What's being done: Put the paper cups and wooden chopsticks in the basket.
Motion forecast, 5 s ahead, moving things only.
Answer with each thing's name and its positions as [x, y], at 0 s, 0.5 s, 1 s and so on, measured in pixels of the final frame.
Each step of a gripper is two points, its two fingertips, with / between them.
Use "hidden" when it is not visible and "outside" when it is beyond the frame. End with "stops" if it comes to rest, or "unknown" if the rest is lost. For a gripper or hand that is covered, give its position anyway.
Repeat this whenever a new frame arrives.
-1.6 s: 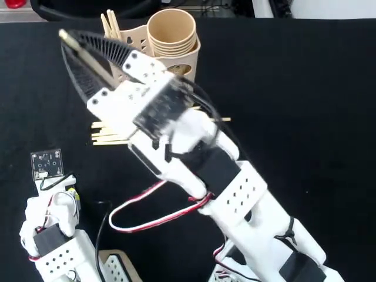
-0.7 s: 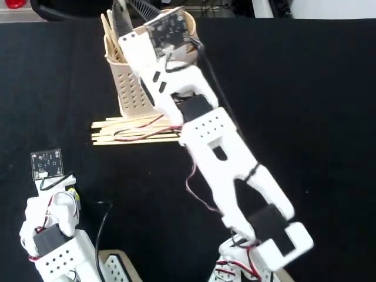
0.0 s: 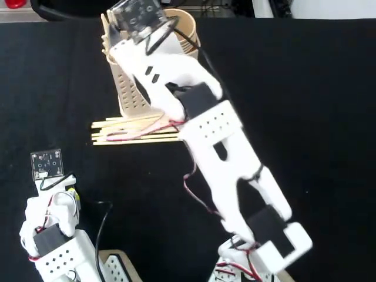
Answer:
wooden chopstick: [147, 130] [147, 130] [147, 130] [147, 130] [147, 130] [147, 131] [146, 134] [145, 137] [145, 138] [145, 138] [146, 131]
wooden chopstick: [145, 141] [145, 141] [145, 141] [145, 141] [145, 141] [145, 141] [145, 144] [146, 148] [146, 149] [146, 149] [151, 141]
left gripper: [63, 189]/[70, 188] [62, 178]/[77, 172] [60, 167]/[84, 156] [58, 146]/[87, 134] [62, 126]/[83, 125] [78, 125]/[86, 134] [89, 126]/[102, 133] [91, 129]/[105, 145] [100, 130]/[119, 149] [112, 133]/[130, 158] [114, 135]/[125, 150]
right gripper: [110, 25]/[121, 19] [161, 67]/[171, 62] [212, 109]/[221, 105] [242, 132]/[252, 129] [241, 129]/[252, 126] stops

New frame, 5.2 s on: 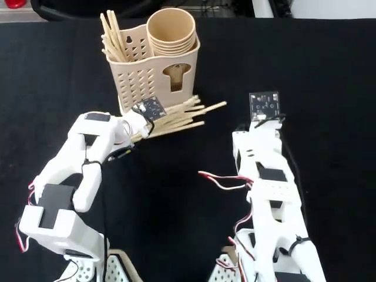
wooden chopstick: [148, 122] [147, 125] [109, 145] [79, 161] [63, 169] stops
wooden chopstick: [147, 127] [145, 130] [107, 149] [77, 167] [62, 178] [62, 179] [62, 179] [61, 180] [53, 189] [51, 192] [51, 192]
wooden chopstick: [154, 135] [153, 137] [155, 146] [155, 149] stops
bunch of wooden chopsticks: [152, 120] [152, 123] [149, 128] stops
left gripper: [115, 136]/[121, 145] [113, 138]/[119, 146] [79, 160]/[84, 167] [55, 178]/[64, 189] [51, 177]/[64, 192] [64, 156]/[80, 168] [85, 140]/[102, 151] [90, 131]/[103, 141] [84, 132]/[96, 143] [72, 135]/[86, 147] [23, 170]/[42, 182]

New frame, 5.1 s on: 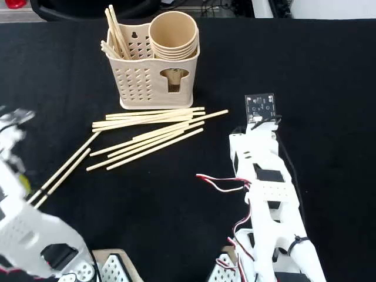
wooden chopstick: [62, 169] [62, 169] [63, 168] [63, 168] [63, 168] [63, 168] [60, 166] [46, 154] [45, 152] stops
wooden chopstick: [51, 192] [51, 192] [51, 192] [50, 190] [50, 189] [50, 189] [51, 187] [56, 180] [50, 157] [47, 155] [47, 156]
left gripper: [12, 179]/[32, 190] [2, 207]/[16, 225] [5, 211]/[17, 231] [10, 209]/[21, 226] [14, 207]/[26, 221] [14, 207]/[25, 220] [17, 203]/[33, 220] [18, 190]/[39, 215] [19, 176]/[29, 189] [21, 173]/[27, 180] [18, 174]/[31, 189]

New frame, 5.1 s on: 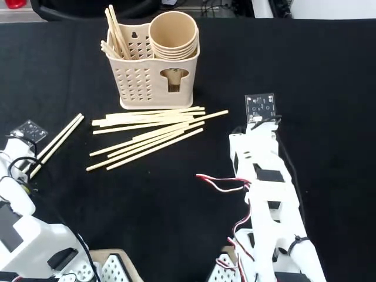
left gripper: [18, 174]/[32, 192] [47, 138]/[69, 152] [60, 123]/[82, 135] [63, 123]/[80, 132] [65, 122]/[79, 130] [67, 122]/[77, 129] [68, 123]/[75, 129] [66, 122]/[78, 129] [65, 121]/[81, 128] [67, 123]/[79, 130] [68, 123]/[78, 130]

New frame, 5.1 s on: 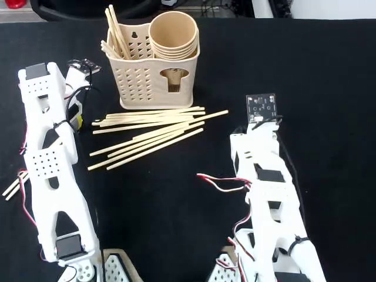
wooden chopstick: [41, 156] [28, 149] [8, 142] [7, 144] [8, 144] [9, 145] [11, 147] [10, 146] [7, 130] [39, 82] [87, 49]
wooden chopstick: [43, 160] [32, 154] [15, 147] [16, 146] [16, 146] [16, 146] [19, 147] [22, 149] stops
left gripper: [68, 123]/[78, 130] [64, 114]/[69, 117] [35, 105]/[43, 109] [7, 106]/[17, 111] [12, 110]/[22, 116] [17, 115]/[26, 120] [22, 118]/[28, 122] [20, 119]/[26, 122] [4, 87]/[10, 87] [26, 58]/[33, 56] [73, 27]/[79, 24]

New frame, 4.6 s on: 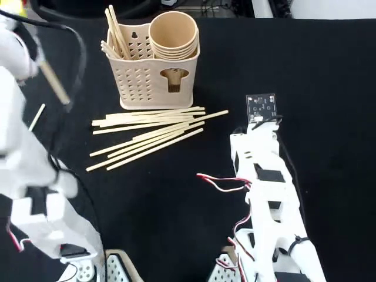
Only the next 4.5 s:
wooden chopstick: [47, 70] [97, 43] [117, 34] [118, 35] [123, 42] [127, 51] [130, 57] stops
left gripper: [33, 53]/[39, 50] [82, 21]/[88, 18] [103, 9]/[109, 6] [103, 9]/[110, 6] [105, 15]/[115, 9] [76, 17]/[92, 8] [43, 34]/[64, 27] [26, 112]/[50, 119] [33, 116]/[55, 124] [34, 116]/[53, 123]

